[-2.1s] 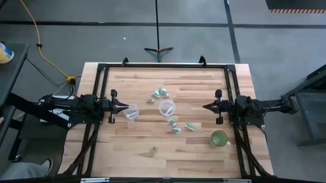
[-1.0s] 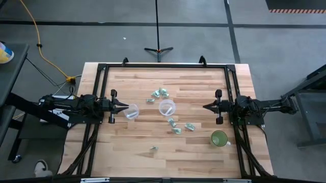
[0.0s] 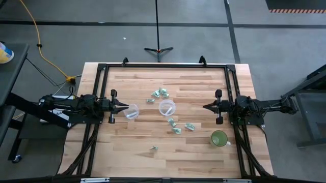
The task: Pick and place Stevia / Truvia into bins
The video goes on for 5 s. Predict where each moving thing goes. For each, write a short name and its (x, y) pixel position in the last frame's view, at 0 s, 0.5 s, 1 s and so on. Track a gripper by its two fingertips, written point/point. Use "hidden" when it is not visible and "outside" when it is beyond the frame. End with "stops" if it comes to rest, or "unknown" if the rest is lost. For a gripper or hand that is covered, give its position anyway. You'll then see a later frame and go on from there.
robot's right gripper: (203, 106)/(203, 106) (203, 106)/(203, 106) (203, 106)/(203, 106) (204, 102)/(204, 100) (196, 102)/(197, 95) (184, 100)/(186, 92) (181, 112)/(182, 105) (184, 124)/(186, 119) (187, 127)/(188, 122) (187, 125)/(188, 124) (170, 120)/(170, 120)

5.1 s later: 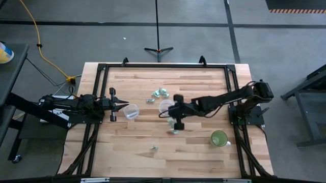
green sweetener packet: (174, 131) (174, 131) (174, 131) hidden hidden hidden hidden hidden (169, 110) stops
robot's right gripper: (169, 113)/(169, 113) (169, 105)/(169, 104) (168, 117)/(168, 112) (171, 132)/(171, 125) (171, 135)/(171, 130) (168, 129)/(168, 129) (166, 104)/(166, 104) (164, 101)/(165, 95) (166, 91)/(167, 85) (165, 95)/(165, 89) (164, 96)/(165, 91)

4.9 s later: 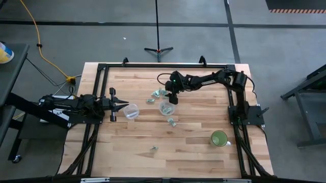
green sweetener packet: (162, 91) (162, 90) (164, 84) (165, 99) (166, 107) stops
green sweetener packet: (172, 123) (172, 123) (172, 123) (172, 123) (172, 123) (172, 123) (172, 123) (172, 123) hidden (166, 108) (166, 109)
robot's right gripper: (164, 96)/(165, 91) (165, 93)/(165, 92) (165, 86)/(165, 86) (165, 103)/(165, 103) (166, 111)/(165, 106) (171, 123)/(173, 116) (171, 126)/(174, 119) (173, 128)/(174, 127) (167, 128)/(167, 128) (165, 109)/(166, 108) (162, 114)/(163, 108)

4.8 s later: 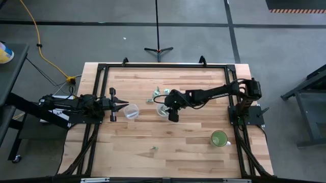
robot's left gripper: (128, 102)/(129, 105) (128, 102)/(129, 105) (128, 102)/(129, 105) (128, 101)/(128, 104) (128, 101)/(129, 104) (128, 98)/(127, 108) (146, 124)/(141, 133) (156, 137)/(152, 145) (155, 143)/(152, 151) (155, 144)/(153, 151) (154, 146)/(153, 149)
robot's right gripper: (165, 111)/(166, 107) (159, 121)/(158, 114) (174, 118)/(174, 115) (198, 110)/(197, 107) (204, 107)/(204, 104) stops

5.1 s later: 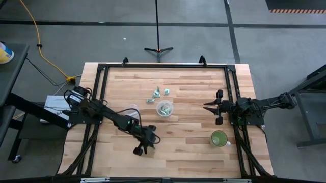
green sweetener packet: (153, 147) hidden hidden hidden hidden (132, 111) stops
robot's left gripper: (155, 147)/(154, 148) (145, 126)/(145, 127) (133, 109)/(133, 110) (129, 106)/(129, 108) (137, 97)/(138, 102) (151, 93)/(151, 102) (151, 97)/(151, 104) (151, 100)/(151, 104) (144, 99)/(144, 101) (138, 103)/(138, 105) (146, 102)/(145, 110)

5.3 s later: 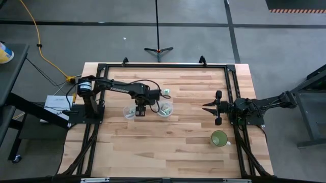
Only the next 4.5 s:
robot's left gripper: (143, 101)/(142, 108) (144, 104)/(144, 109) (145, 104)/(145, 108) (145, 103)/(145, 109) (141, 103)/(143, 110) (142, 105)/(142, 107) (144, 102)/(144, 103) (133, 108)/(133, 108) (131, 103)/(131, 107) (155, 88)/(155, 95)

